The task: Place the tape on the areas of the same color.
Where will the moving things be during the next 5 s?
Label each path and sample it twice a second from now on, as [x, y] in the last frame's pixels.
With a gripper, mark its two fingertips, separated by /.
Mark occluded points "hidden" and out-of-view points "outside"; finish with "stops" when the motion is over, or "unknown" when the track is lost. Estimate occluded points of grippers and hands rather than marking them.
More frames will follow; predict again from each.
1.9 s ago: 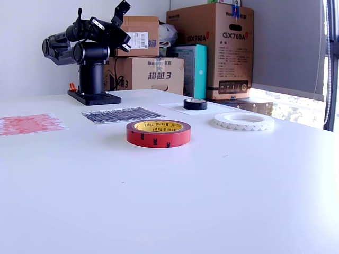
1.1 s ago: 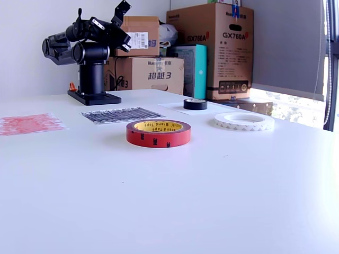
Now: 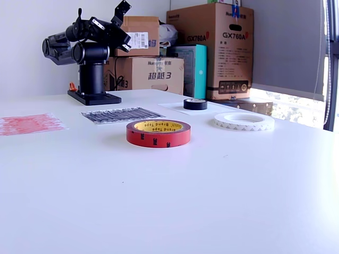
black robot gripper: [127, 52]/[129, 50] [127, 52]/[129, 50] [127, 48]/[130, 46] [132, 23]/[134, 21] outside outside outside [199, 7]/[201, 6] [177, 50]/[180, 49] [173, 69]/[176, 68] [183, 79]/[186, 77]

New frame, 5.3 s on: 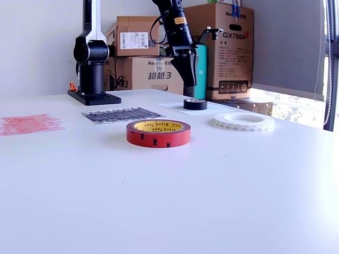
black tape roll: [195, 104] [195, 104] [195, 104] [195, 104] [195, 104] [195, 104] [195, 103] [194, 101] [186, 90] [140, 99] [127, 105]
black robot gripper: [190, 86]/[193, 85] [190, 91]/[195, 89] [191, 93]/[197, 92] [188, 96]/[195, 95] [186, 100]/[194, 99] [185, 102]/[193, 102] [186, 104]/[192, 102] [187, 105]/[192, 102] [177, 95]/[181, 92] [127, 102]/[133, 100] [115, 107]/[122, 105]

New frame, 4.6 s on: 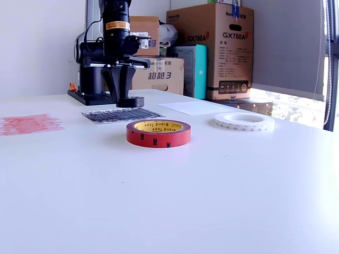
black tape roll: [130, 102] [126, 105] [123, 109] stops
black robot gripper: [117, 104]/[123, 103] [115, 108]/[121, 106] [114, 114]/[121, 111] [114, 116]/[121, 113] [129, 101]/[137, 100] [147, 83]/[158, 84] [161, 70]/[174, 72] [159, 80]/[177, 80] [135, 83]/[157, 83] [111, 86]/[137, 86] [107, 103]/[133, 102]

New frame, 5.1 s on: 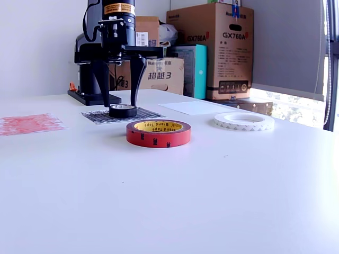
red tape roll: [158, 133] [158, 133] [158, 133] [158, 133] [158, 133] [156, 133] [158, 120] [110, 70] [51, 74] [29, 83] [18, 94]
black robot gripper: [107, 107]/[133, 106] [111, 123]/[138, 122] [117, 125]/[145, 124] [121, 126]/[148, 125] [116, 135]/[143, 134] [119, 140]/[134, 138] [123, 126]/[136, 124] [75, 79]/[88, 77] [24, 77]/[34, 76] [4, 84]/[13, 84] [0, 95]/[3, 95]

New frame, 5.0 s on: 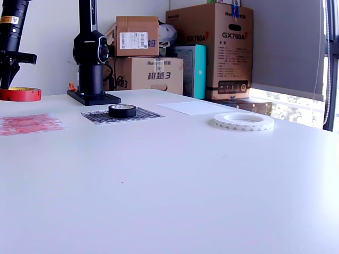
red tape roll: [18, 94] [19, 99] [18, 104] [18, 108] [22, 109] [25, 111] [25, 113] [25, 118] [25, 121] stops
black robot gripper: [0, 95]/[3, 95] [0, 99]/[3, 100] [0, 104]/[3, 105] [0, 108]/[3, 109] [0, 109]/[6, 109] [1, 112]/[9, 112] [1, 113]/[10, 113] [0, 109]/[11, 110] [0, 86]/[11, 87] [40, 47]/[57, 48] [130, 39]/[145, 40]

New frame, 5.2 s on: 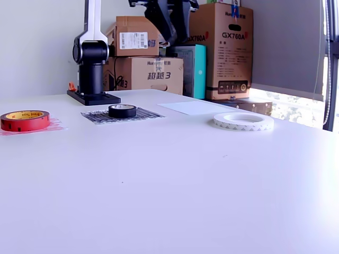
white tape roll: [244, 121] [244, 121] [244, 121] [244, 121] [244, 121] [244, 121] [245, 121] [245, 120] [243, 113] [241, 102] [240, 95]
black robot gripper: [172, 42]/[184, 42] [188, 64]/[201, 63] [204, 85]/[218, 84] [221, 107]/[236, 105] [217, 117]/[232, 115] [215, 123]/[230, 121] [216, 124]/[230, 121] [217, 124]/[230, 121] [221, 116]/[231, 113] [228, 104]/[236, 101] [232, 96]/[238, 94]

